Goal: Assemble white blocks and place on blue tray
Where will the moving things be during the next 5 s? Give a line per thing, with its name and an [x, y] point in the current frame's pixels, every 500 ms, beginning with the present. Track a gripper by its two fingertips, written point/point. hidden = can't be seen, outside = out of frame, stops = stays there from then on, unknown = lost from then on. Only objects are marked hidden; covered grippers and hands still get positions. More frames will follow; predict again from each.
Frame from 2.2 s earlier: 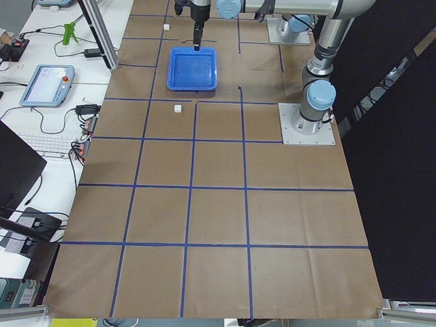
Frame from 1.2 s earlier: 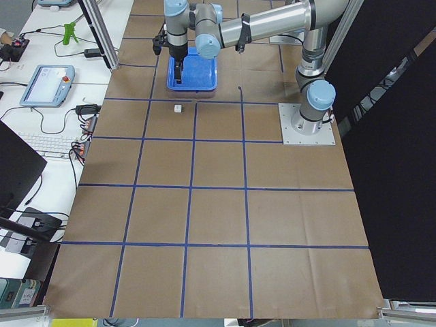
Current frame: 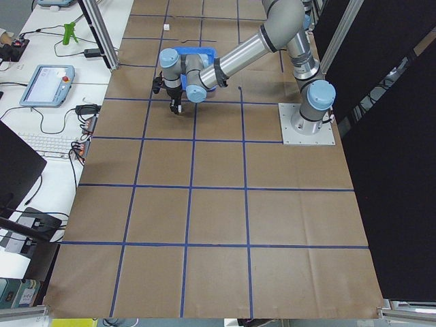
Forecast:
white block: [178, 108] [180, 96] [183, 85] [191, 74] [195, 70] stops
white block: [166, 27] [166, 27] [166, 27] [166, 27] [166, 27] [166, 27] [166, 27] [166, 24] [164, 19] [171, 18] [179, 20]
robot's left gripper: [177, 113]/[180, 105] [177, 108]/[179, 103] [183, 82]/[187, 79] [191, 72]/[197, 71] [194, 70]/[200, 70] [194, 71]/[200, 71] [188, 65]/[203, 66] [195, 49]/[212, 48] [205, 42]/[222, 37] [210, 45]/[220, 35] [211, 44]/[213, 32]
robot's right gripper: outside outside outside outside [173, 13]/[159, 14] [176, 23]/[162, 24] [176, 28]/[164, 28] [172, 28]/[165, 28] [169, 22]/[164, 22] [173, 14]/[168, 14] [184, 25]/[179, 24]

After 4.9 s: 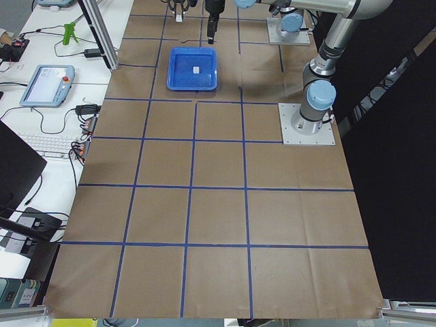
white block: [178, 18] [184, 37] [190, 57] [192, 61] [194, 64] [197, 66] stops
robot's right gripper: [184, 22]/[178, 22] [190, 45]/[184, 44] [195, 60]/[189, 59] [196, 65]/[191, 64] [198, 67]/[192, 66] [201, 68]/[195, 68] stops

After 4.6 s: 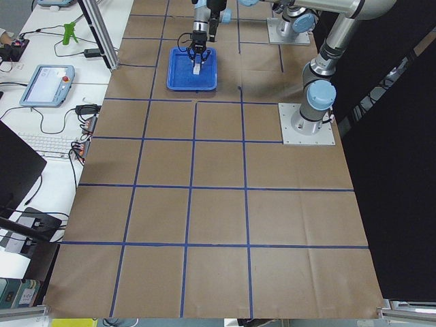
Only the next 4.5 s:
robot's right gripper: [201, 69]/[195, 68] [201, 69]/[195, 68] [201, 69]/[195, 68] [202, 69]/[194, 68] [201, 66]/[190, 64] [196, 50]/[183, 46] [193, 29]/[183, 23] outside outside outside

